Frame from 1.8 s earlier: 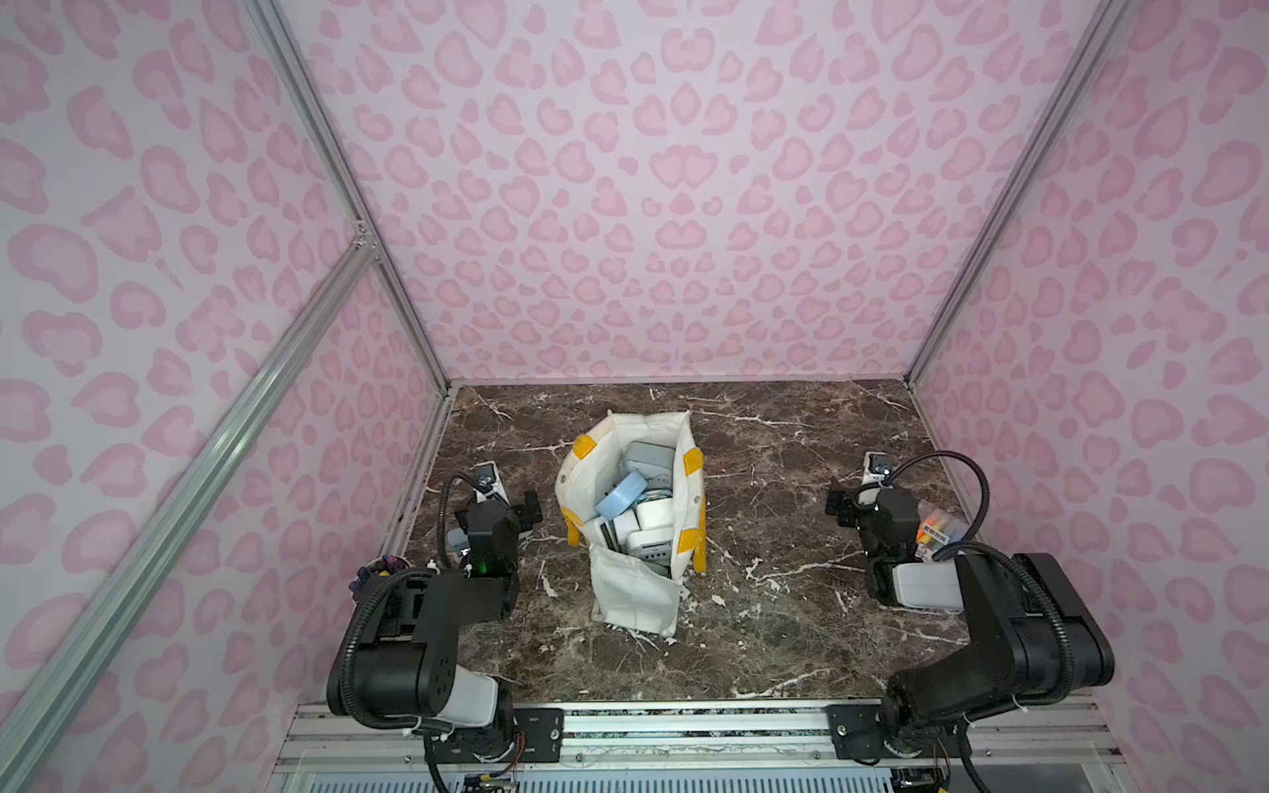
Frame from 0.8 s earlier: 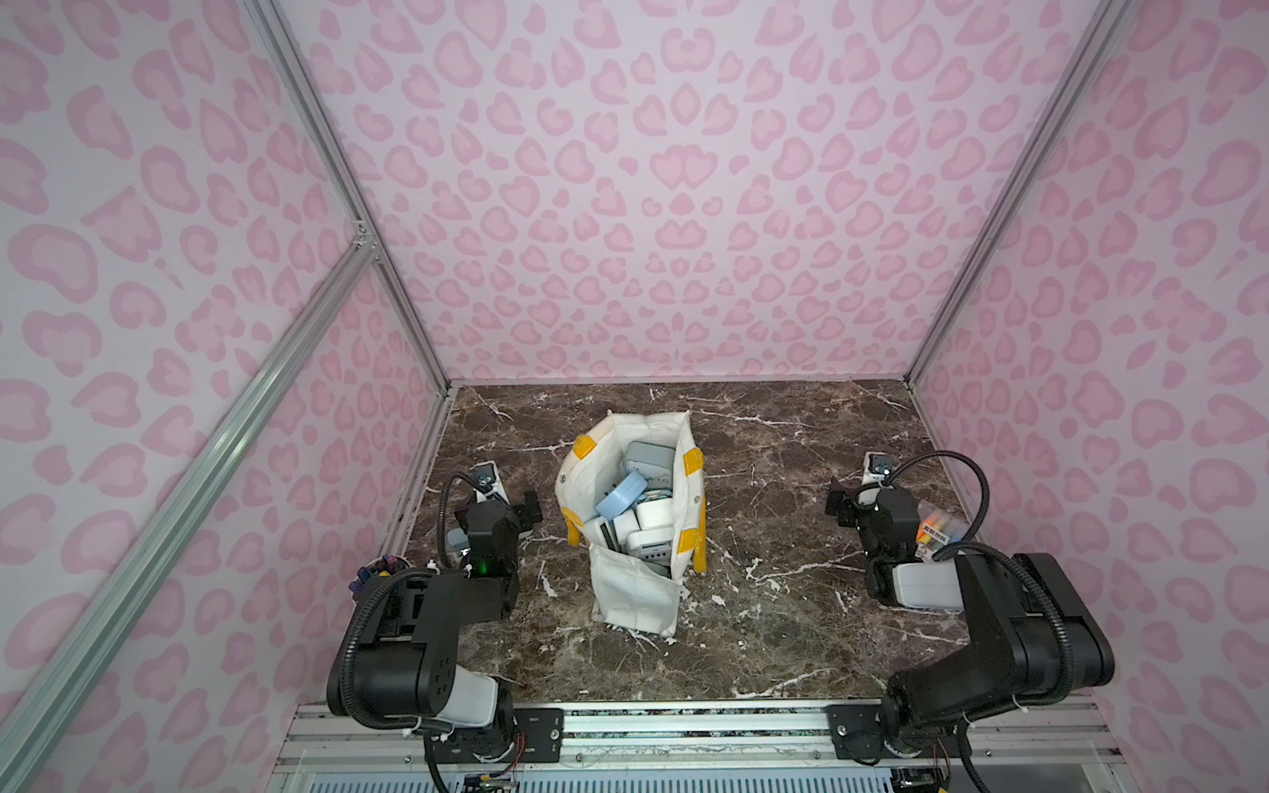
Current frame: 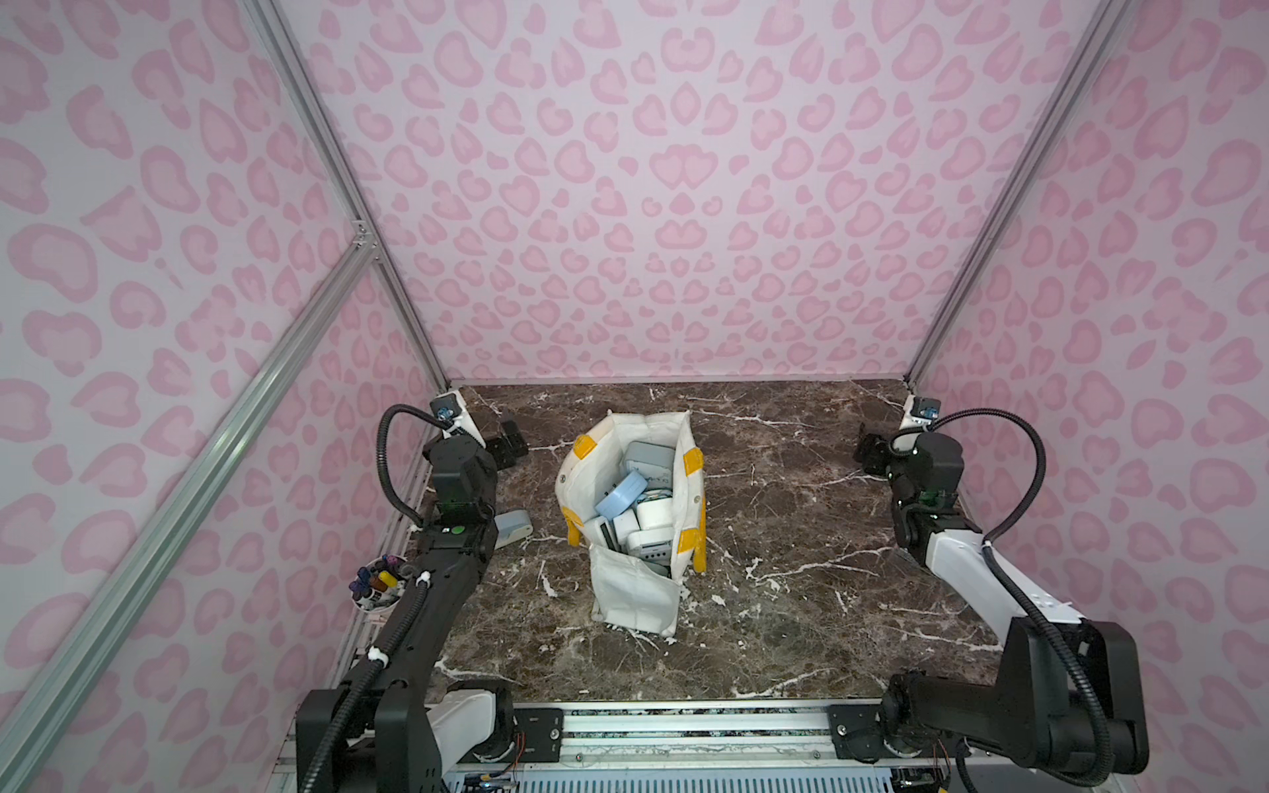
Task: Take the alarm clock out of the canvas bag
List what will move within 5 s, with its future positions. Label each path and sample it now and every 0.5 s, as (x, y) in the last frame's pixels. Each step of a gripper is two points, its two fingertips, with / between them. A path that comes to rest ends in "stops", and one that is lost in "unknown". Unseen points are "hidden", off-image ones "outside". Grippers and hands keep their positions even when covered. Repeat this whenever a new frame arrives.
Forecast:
white canvas bag with yellow handles: (634, 515) (634, 515) (634, 515) (634, 515) (634, 515) (640, 510) (649, 487) (654, 468) (654, 462) (659, 460) (666, 464)
white rectangular alarm clock: (654, 513) (654, 513) (654, 513) (654, 513) (654, 513) (656, 509) (658, 488) (660, 472) (663, 471) (667, 472) (673, 478)
small white alarm clock: (650, 539) (650, 539) (650, 539) (650, 539) (650, 539) (649, 532) (645, 506) (644, 486) (647, 484) (651, 482) (652, 469)
robot's left gripper: (452, 428)/(507, 412) (485, 451)/(538, 435) (528, 487)/(580, 475) (528, 510)/(579, 492) (553, 503)/(591, 489) (581, 477)/(583, 476) (603, 425)/(604, 424) (612, 399)/(613, 399) (617, 391)/(618, 391) (633, 387)/(635, 387) (646, 395)/(647, 394)
robot's right gripper: (862, 424)/(906, 431) (790, 394)/(823, 395) (725, 385)/(755, 377) (697, 413)/(727, 400) (699, 416)/(729, 402) (696, 420)/(725, 404) (699, 417)/(729, 402) (675, 413)/(706, 399) (662, 442)/(692, 428) (669, 475)/(700, 452) (676, 498)/(706, 471)

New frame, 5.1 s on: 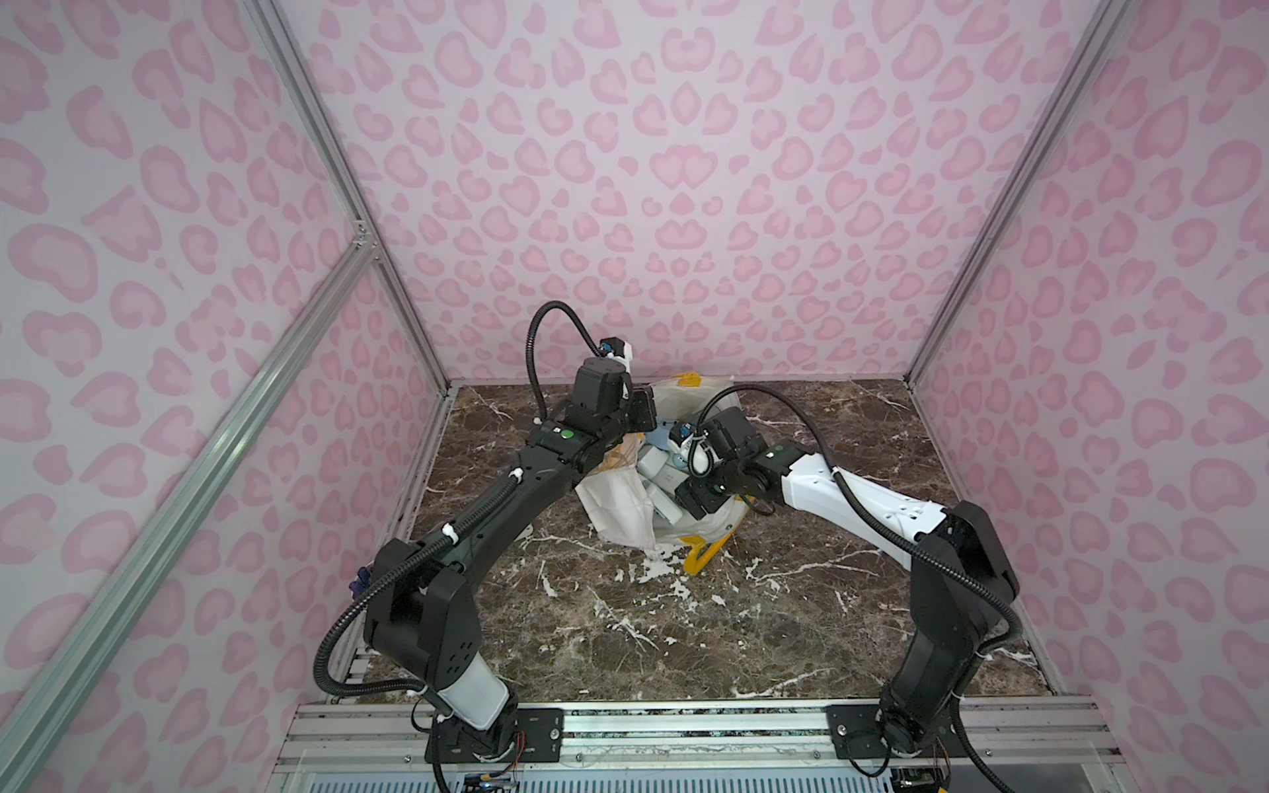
white rectangular alarm clock: (674, 480) (674, 480) (674, 481) (674, 482) (674, 482) (674, 482) (677, 483) (683, 483) (695, 475) (717, 463) (750, 447)
robot's right gripper: (676, 502)/(706, 473) (682, 505)/(710, 475) (680, 507)/(707, 477) (676, 509)/(698, 484) (680, 506)/(691, 492) (683, 508)/(696, 492) (691, 512)/(704, 495) (700, 511)/(713, 494) (712, 501)/(726, 483) (734, 492)/(750, 475) (764, 473)/(783, 460)

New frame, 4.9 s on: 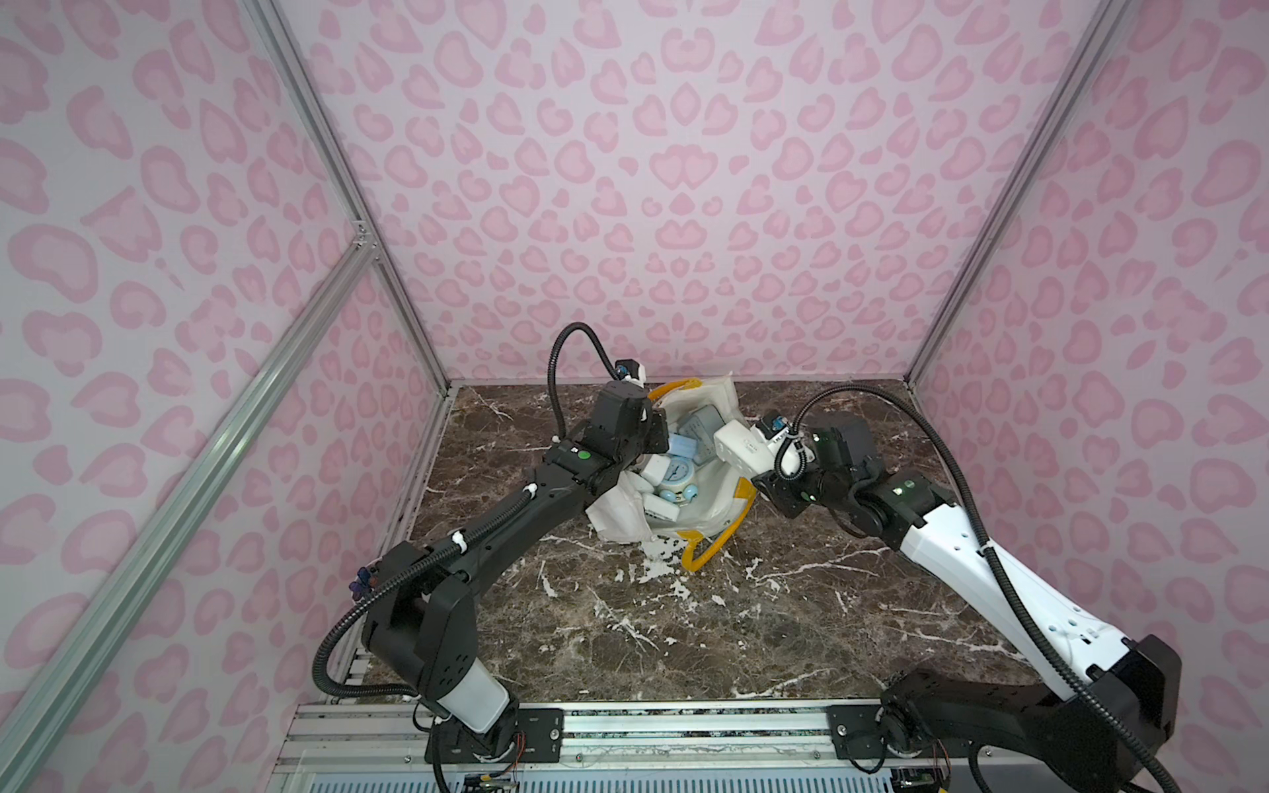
white rectangular alarm clock: (744, 448) (767, 445) (791, 441) (815, 438) (814, 444) (813, 448) (815, 453) stops
robot's right gripper: (755, 480)/(773, 465) (786, 459)/(808, 448) (810, 456)/(833, 449) (812, 468)/(835, 464) (809, 477)/(830, 475) (806, 468)/(827, 467) (809, 481)/(830, 479) (809, 496)/(835, 493) (811, 493)/(840, 491) (809, 469)/(840, 469) (779, 447)/(810, 443)

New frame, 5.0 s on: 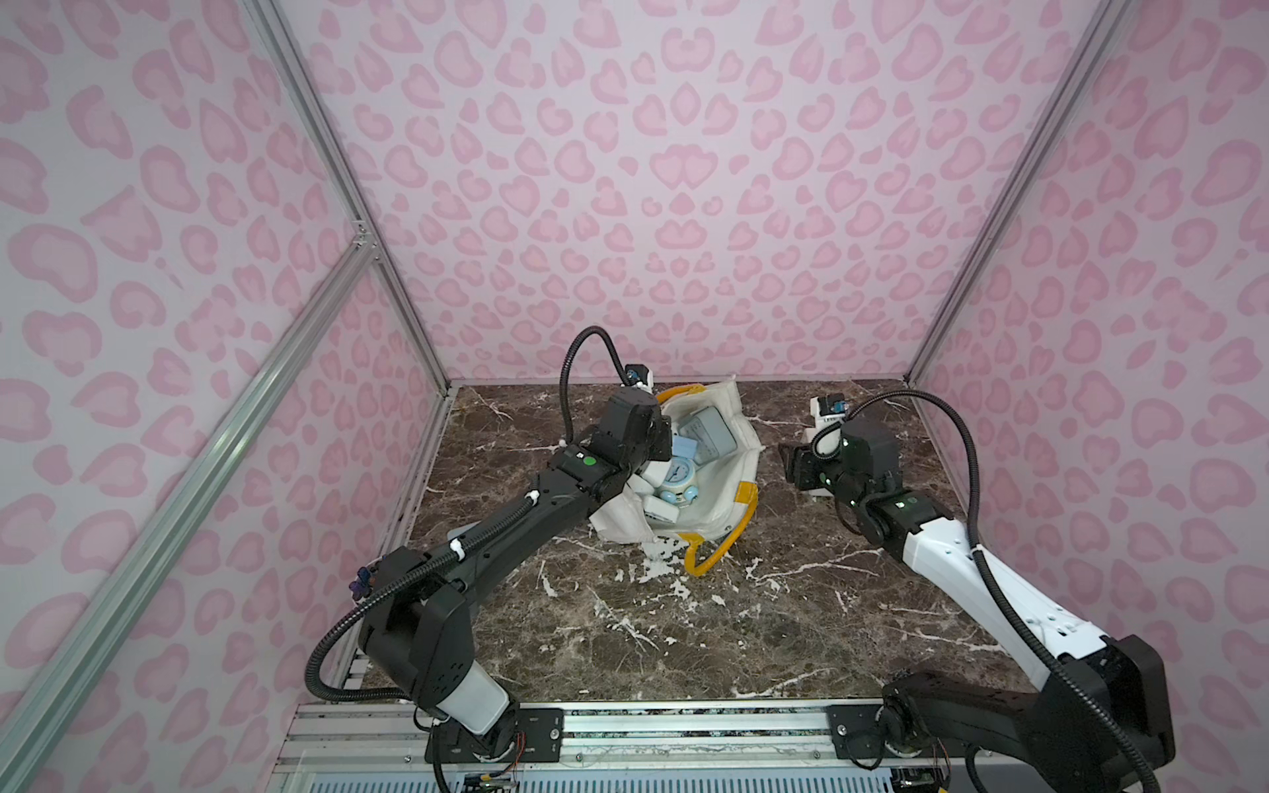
white canvas bag with yellow handles: (678, 466) (678, 466) (678, 466) (684, 479) (688, 485) stops
robot's left gripper: (657, 421)/(659, 421) (658, 421)/(660, 421) (658, 420)/(660, 420) (665, 417)/(666, 418) (676, 426)/(678, 427) (677, 431)/(679, 431) (679, 432)/(681, 432) stops
robot's right gripper: (779, 447)/(811, 443) (723, 469)/(752, 455) (698, 501)/(723, 485) (698, 517)/(721, 501) (696, 509)/(723, 496) (686, 490)/(713, 485) (667, 484)/(691, 485) (660, 477)/(682, 483) (654, 471)/(674, 481) stops

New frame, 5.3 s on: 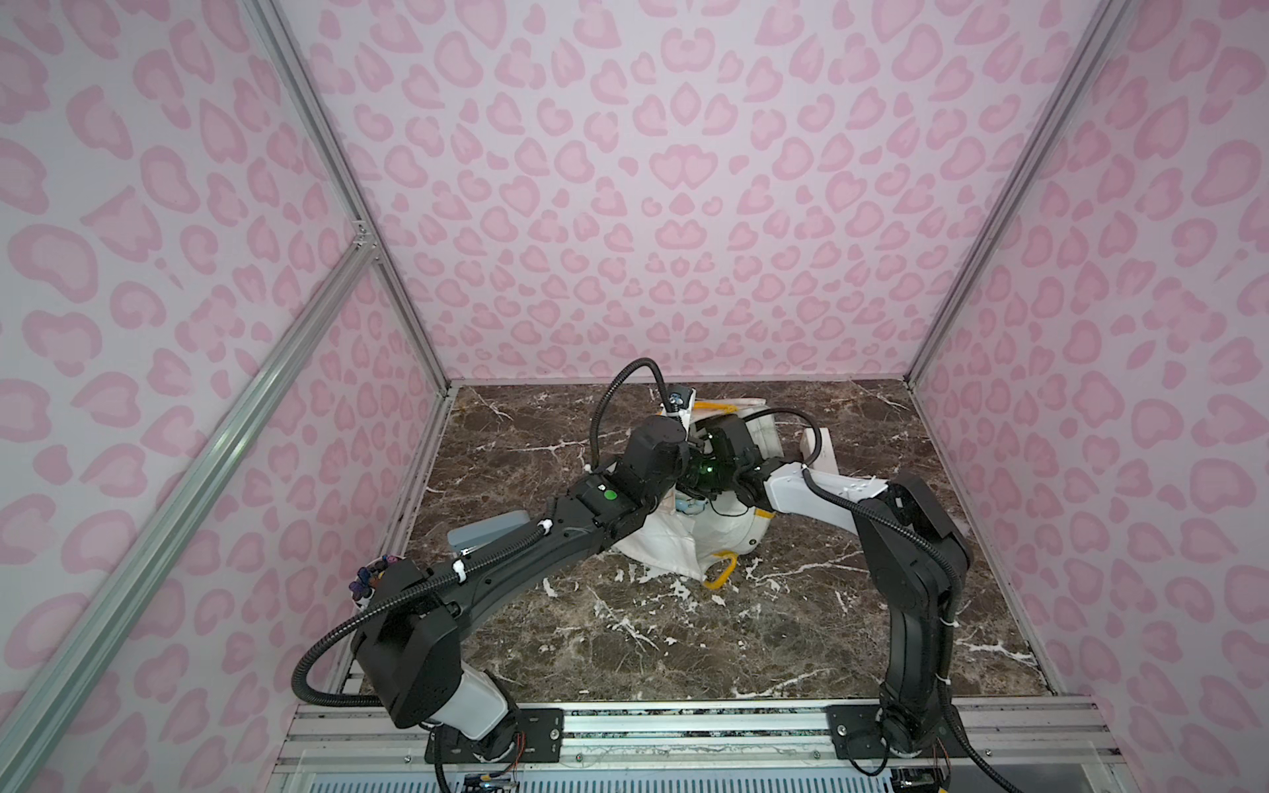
small white alarm clock: hidden hidden hidden hidden (703, 473) (714, 474) (729, 479) (754, 474) (794, 456) (821, 450) (810, 449)
robot's right gripper: (656, 474)/(668, 480) (661, 475)/(674, 481) (668, 473)/(680, 478) (677, 476)/(690, 480) (694, 478)/(708, 479) (706, 480)/(720, 480) (726, 489)/(740, 486) (747, 485)/(762, 480) (789, 473)/(807, 468) (813, 471)/(833, 469) (799, 468)/(818, 466)

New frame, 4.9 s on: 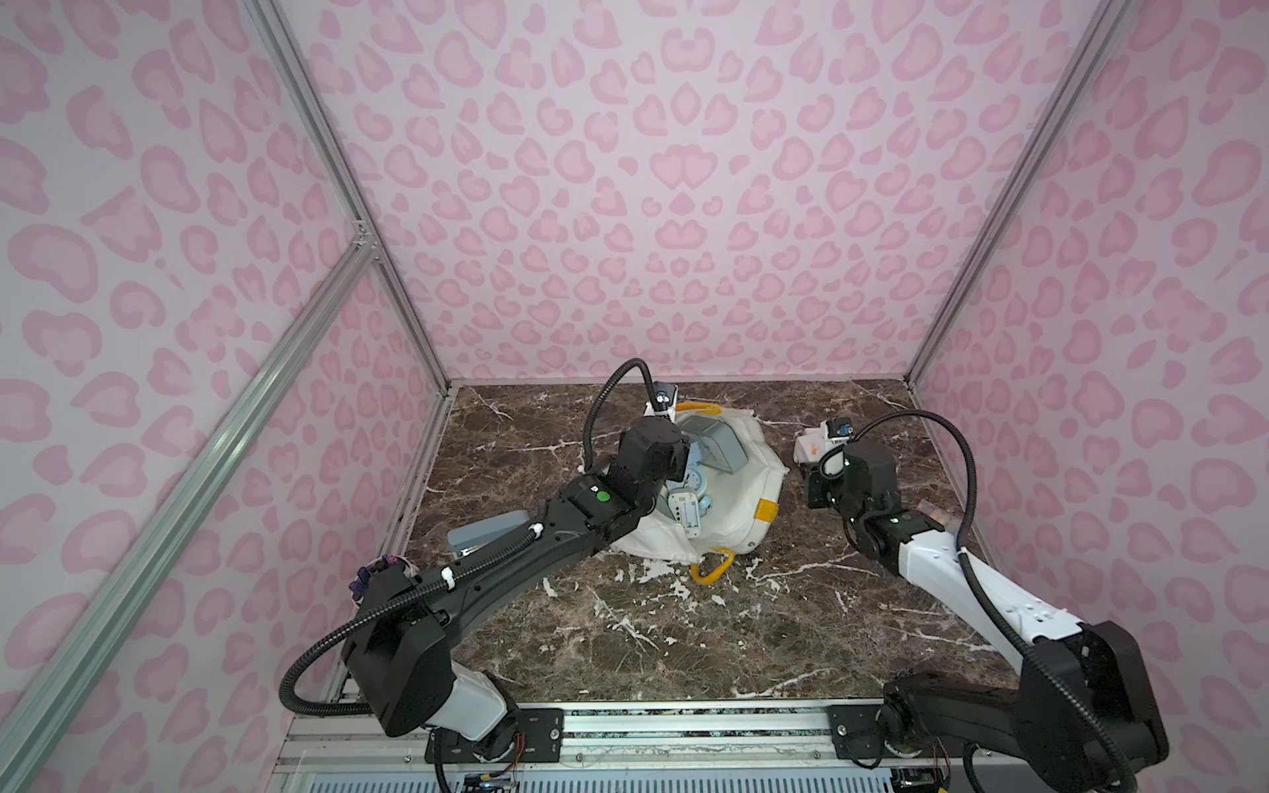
small white alarm clock: (813, 448) (799, 452) (793, 460) (793, 468) (791, 476) stops
robot's right gripper: (803, 466)/(822, 465) (788, 463)/(806, 462) (783, 459)/(801, 458) (787, 469)/(805, 468) (787, 476)/(805, 475) (783, 494)/(802, 493) (781, 494)/(810, 494) (784, 472)/(814, 472) (710, 517)/(730, 505) (667, 554)/(683, 538) (632, 549)/(649, 533)

